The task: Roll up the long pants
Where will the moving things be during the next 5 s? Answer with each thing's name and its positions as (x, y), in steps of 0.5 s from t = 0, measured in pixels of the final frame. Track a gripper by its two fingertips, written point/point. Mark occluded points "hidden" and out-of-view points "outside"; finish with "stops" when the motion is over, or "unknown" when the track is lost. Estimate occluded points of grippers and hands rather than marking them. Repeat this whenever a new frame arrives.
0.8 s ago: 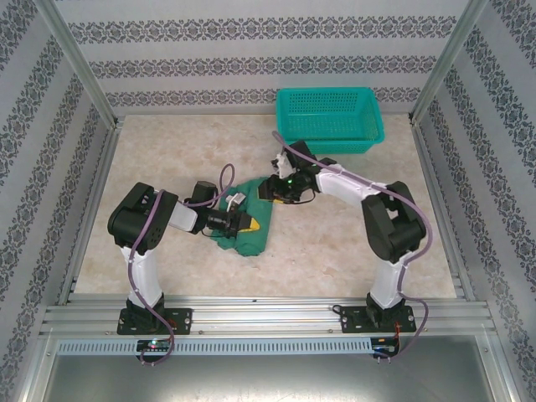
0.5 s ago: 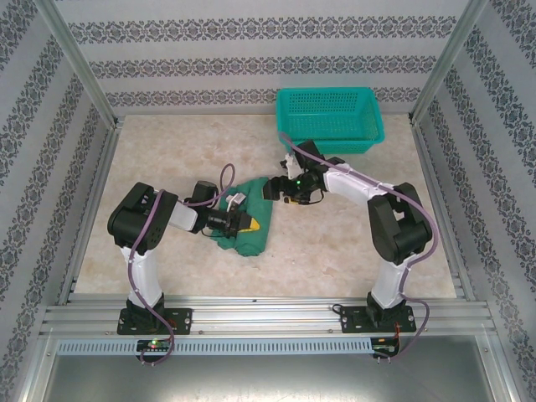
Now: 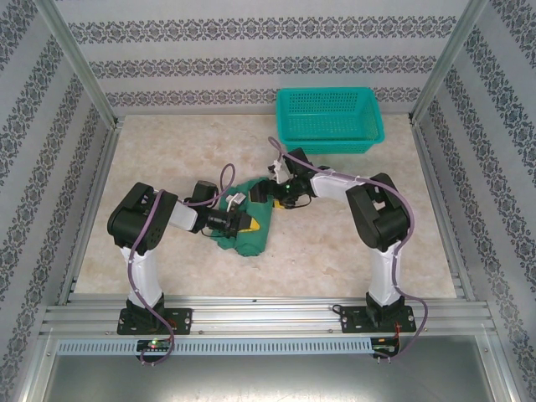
green long pants: (246, 217) (243, 217) (247, 216) (254, 224) (255, 223) (261, 219) (267, 215) (272, 212) stops
robot's left gripper: (257, 231)/(258, 229) (254, 228)/(256, 226) (240, 203)/(251, 207) (260, 223)/(271, 236) (259, 230)/(271, 247) (245, 223)/(258, 238) (260, 228)/(262, 229) (278, 222)/(281, 224) (274, 217)/(276, 216) (269, 219)/(271, 218) (264, 219)/(265, 218)
robot's right gripper: (251, 201)/(270, 206) (257, 199)/(259, 201) (273, 208)/(277, 211) (271, 213)/(276, 216) (270, 214)/(275, 216) (267, 210)/(272, 213) (278, 205)/(283, 208) (302, 189)/(314, 197) (307, 179)/(322, 187) (276, 198)/(297, 204) (267, 203)/(289, 208)

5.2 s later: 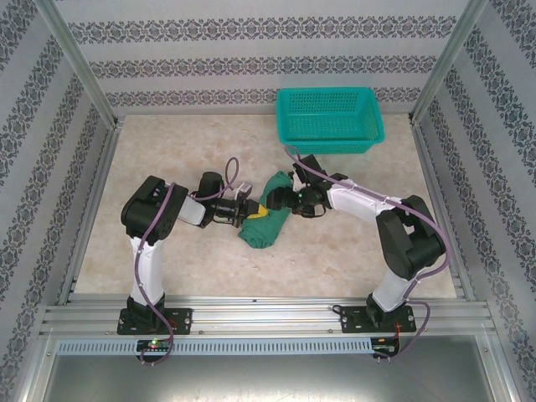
green long pants: (269, 211) (267, 210) (263, 207) (257, 207) (263, 195) (301, 111) (320, 117) (324, 112) (326, 116) stops
robot's left gripper: (264, 219)/(264, 218) (262, 219)/(263, 217) (258, 211)/(259, 209) (250, 210)/(252, 208) (230, 211)/(238, 209) (232, 215)/(235, 214) (236, 210)/(238, 209) (232, 209)/(239, 206) (232, 204)/(241, 201) (203, 172)/(214, 171) (153, 187)/(184, 186)
robot's right gripper: (270, 206)/(293, 212) (268, 209)/(289, 218) (255, 203)/(274, 213) (256, 205)/(263, 209) (261, 206)/(269, 211) (302, 111)/(309, 118) (326, 104)/(326, 113) (330, 88)/(327, 111) (334, 101)/(332, 128) (311, 135)/(335, 148) (323, 172)/(354, 165)

